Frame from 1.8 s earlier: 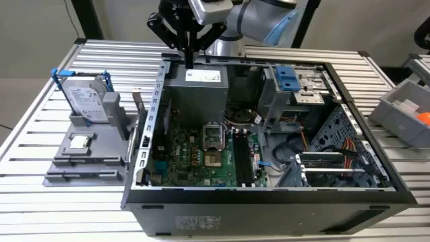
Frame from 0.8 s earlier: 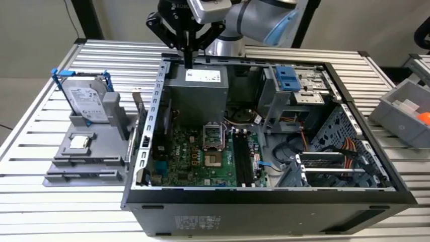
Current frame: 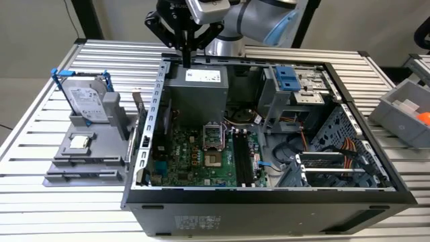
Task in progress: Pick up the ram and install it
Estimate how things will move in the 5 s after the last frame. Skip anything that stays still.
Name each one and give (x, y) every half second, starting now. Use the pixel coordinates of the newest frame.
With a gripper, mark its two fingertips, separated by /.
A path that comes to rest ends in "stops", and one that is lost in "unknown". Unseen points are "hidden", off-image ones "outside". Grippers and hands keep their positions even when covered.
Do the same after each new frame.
gripper: (188, 65)/(188, 65) (185, 64)/(185, 64) (183, 64)/(183, 64) (180, 63)/(180, 63) (176, 63)/(176, 63) (174, 62)/(174, 62) (173, 61)/(173, 61) (171, 61)/(171, 61) (167, 60)/(167, 60) (163, 60)/(163, 60) (158, 60)/(158, 60)

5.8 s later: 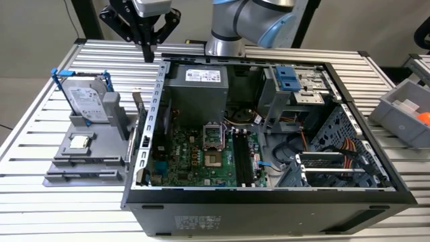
gripper: (151, 59)/(151, 59) (146, 59)/(146, 59) (141, 59)/(141, 59) (136, 58)/(136, 58) (132, 58)/(132, 58) (128, 57)/(128, 57) (124, 57)/(124, 57) (120, 56)/(120, 56) (115, 55)/(115, 55) (110, 54)/(110, 54) (105, 53)/(105, 53)

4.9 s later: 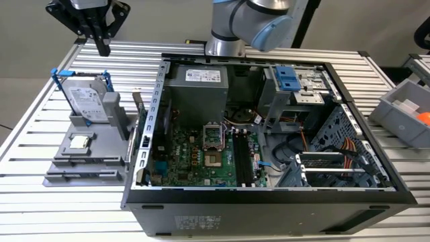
gripper: (106, 53)/(106, 53) (102, 52)/(102, 52) (97, 51)/(97, 51) (93, 50)/(93, 50) (89, 48)/(89, 48) (88, 48)/(88, 48) (87, 48)/(87, 48) (85, 50)/(85, 50) (83, 52)/(83, 52) (82, 55)/(82, 55) (80, 57)/(80, 57)

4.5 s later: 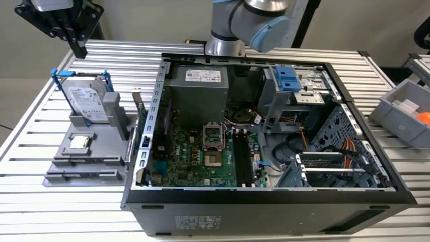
gripper: (82, 55)/(82, 55) (80, 57)/(80, 57) (79, 60)/(79, 60) (77, 62)/(77, 62) (75, 64)/(75, 64) (72, 66)/(72, 66) (69, 69)/(69, 69) (67, 71)/(67, 71) (65, 74)/(65, 74) (64, 77)/(64, 77) (62, 80)/(62, 80)

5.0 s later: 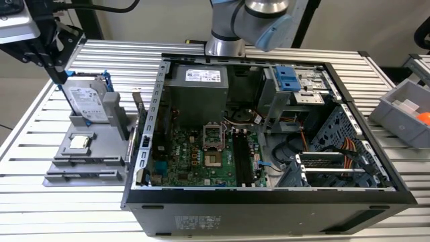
gripper: (62, 80)/(62, 80) (60, 83)/(60, 83) (58, 86)/(58, 86) (56, 89)/(56, 89) (54, 92)/(54, 92) (52, 96)/(52, 96) (50, 99)/(50, 99) stops

